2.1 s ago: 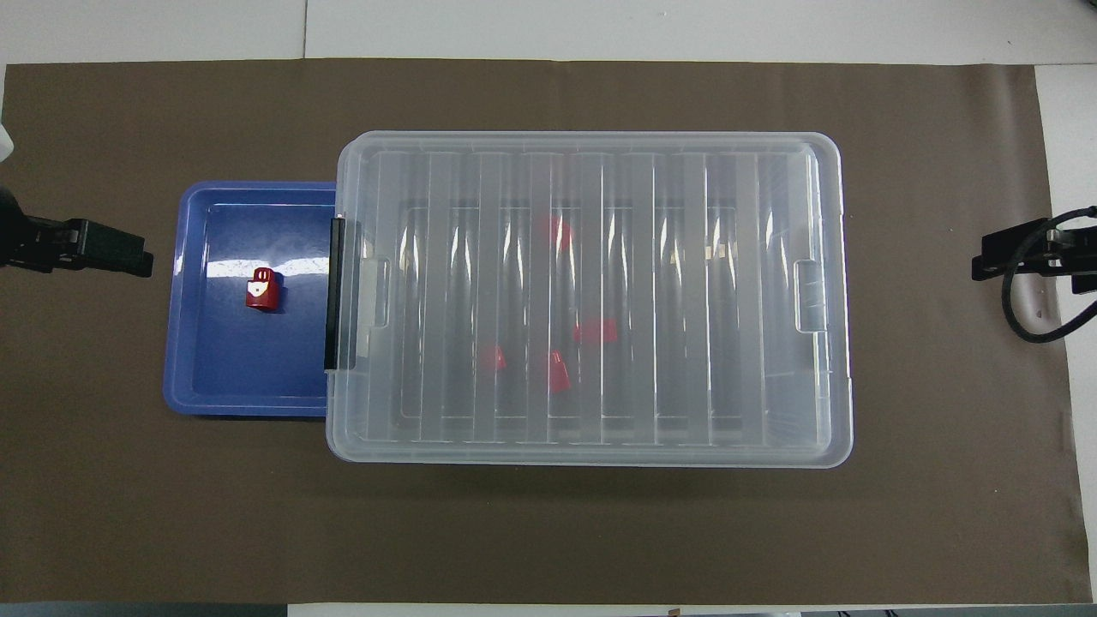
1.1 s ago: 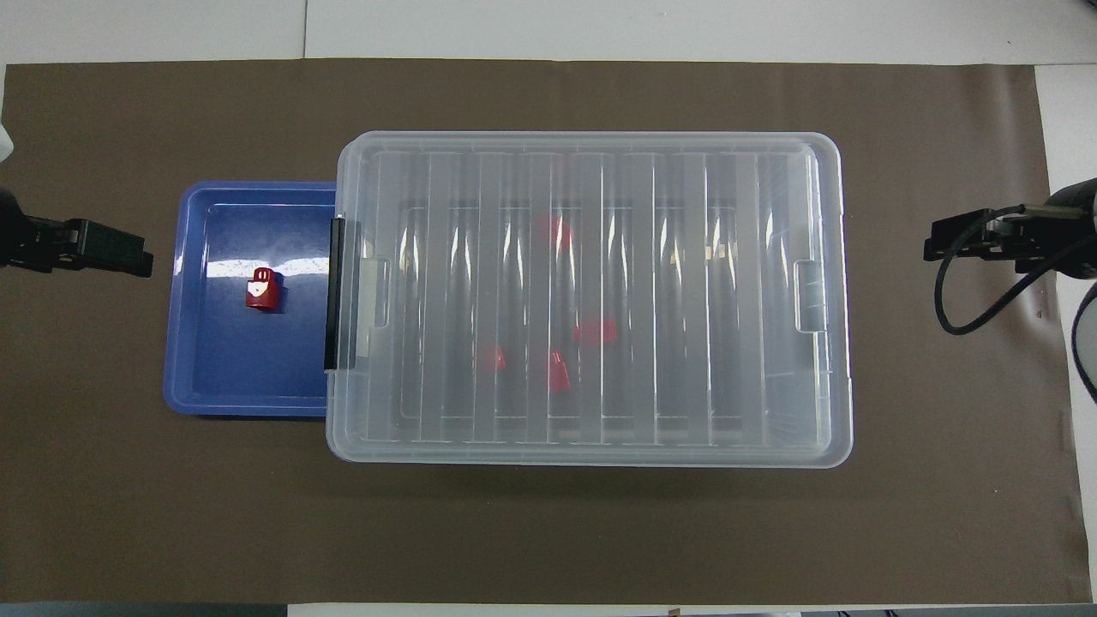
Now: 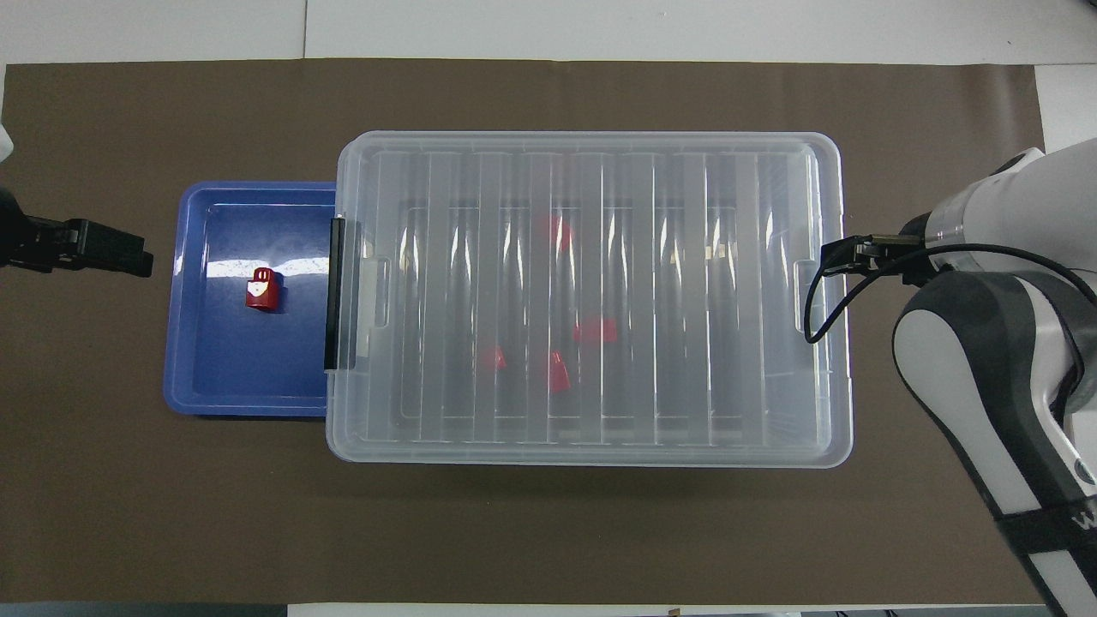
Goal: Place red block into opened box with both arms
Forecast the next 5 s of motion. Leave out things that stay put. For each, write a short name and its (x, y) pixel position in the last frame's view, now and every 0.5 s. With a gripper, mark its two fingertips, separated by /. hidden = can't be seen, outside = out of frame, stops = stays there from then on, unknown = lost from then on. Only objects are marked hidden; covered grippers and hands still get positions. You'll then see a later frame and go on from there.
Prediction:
clear plastic box lid: (590, 298) (590, 298) (629, 298) (667, 298) (702, 299) (736, 300) (752, 301) (759, 302) (765, 302) stops
robot's left gripper: (135, 261)/(41, 259) (135, 261)/(41, 259) (135, 261)/(41, 259) (135, 261)/(41, 259) (137, 266)/(43, 263) (171, 261)/(84, 259) (224, 287)/(150, 279) (256, 290)/(189, 282) (278, 282)/(217, 275) (288, 295)/(229, 289) (278, 292)/(244, 290)
robot's right gripper: (905, 273)/(833, 266) (897, 285)/(826, 279) (934, 282)/(864, 280) (970, 279)/(899, 282) (1002, 277)/(932, 283) (1043, 276)/(972, 288) (1051, 276)/(980, 290) (1062, 278)/(991, 293) (1070, 279)/(999, 294) (1063, 254)/(989, 270) (1081, 245)/(989, 251)

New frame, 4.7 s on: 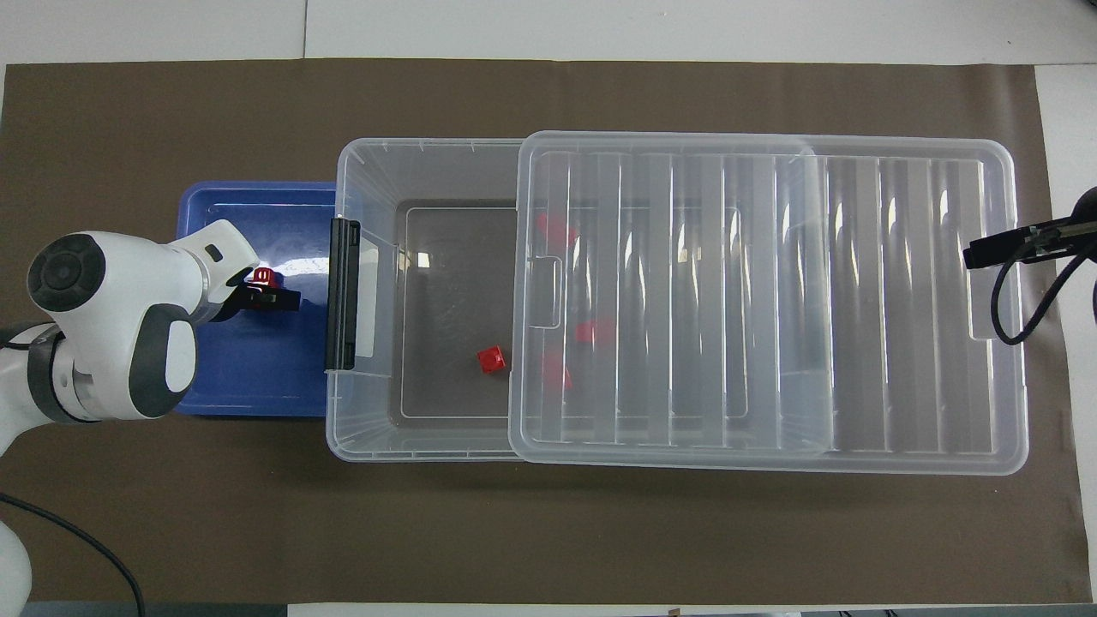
red block: (262, 288) (264, 285) (204, 252) (267, 252) (385, 260) (448, 263) (449, 260) (441, 255) stops
robot's left gripper: (287, 295)/(231, 290) (271, 288)/(249, 288) (217, 259)/(191, 258) (243, 252)/(214, 251) (409, 259)/(382, 261) (448, 261)/(424, 262) (458, 258)/(436, 259) (453, 251)/(421, 255) (463, 237)/(399, 243) (431, 250)/(355, 257) (345, 250)/(264, 258)

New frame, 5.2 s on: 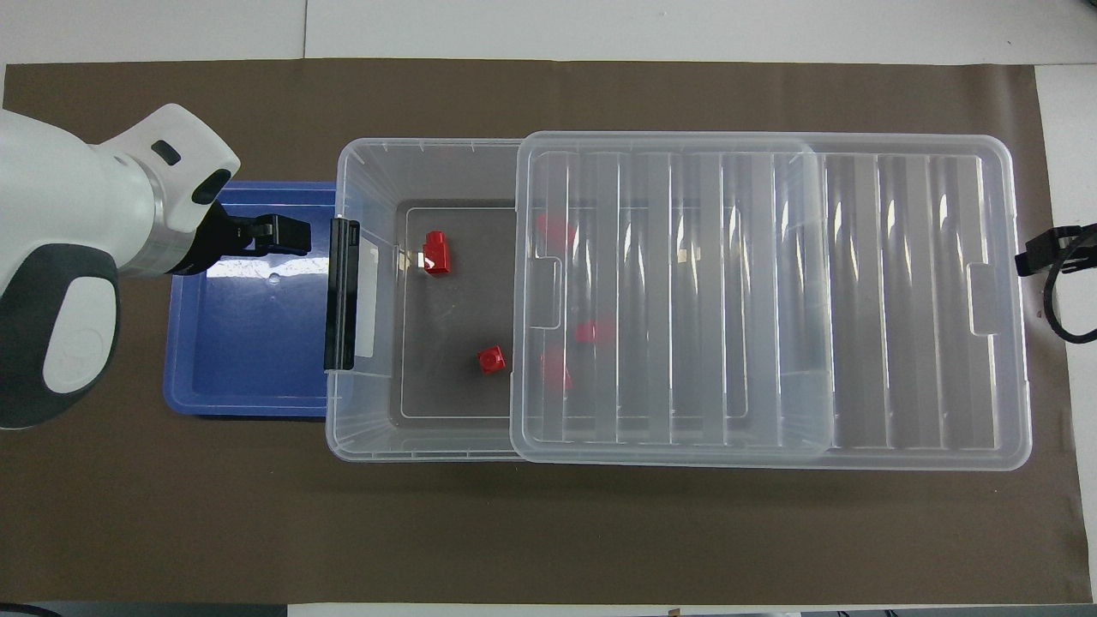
clear plastic box lid: (770, 300) (770, 300) (770, 300) (748, 298) (694, 298) (649, 298) (618, 298) (592, 298) stops
robot's left gripper: (290, 239)/(209, 244) (214, 234)/(128, 233) (164, 242)/(75, 241) (149, 260)/(59, 257) (150, 266)/(61, 262) (150, 268)/(62, 264) (139, 266)/(48, 261) stops
robot's right gripper: (1068, 260)/(1026, 263) (1093, 272)/(1092, 272) (1041, 280)/(1040, 280) (999, 272)/(999, 272) (946, 271)/(946, 271) (907, 275)/(906, 275) (861, 278)/(861, 278) (851, 280)/(850, 280) (876, 278)/(875, 278) (1016, 281)/(973, 279) (1076, 290)/(981, 282)

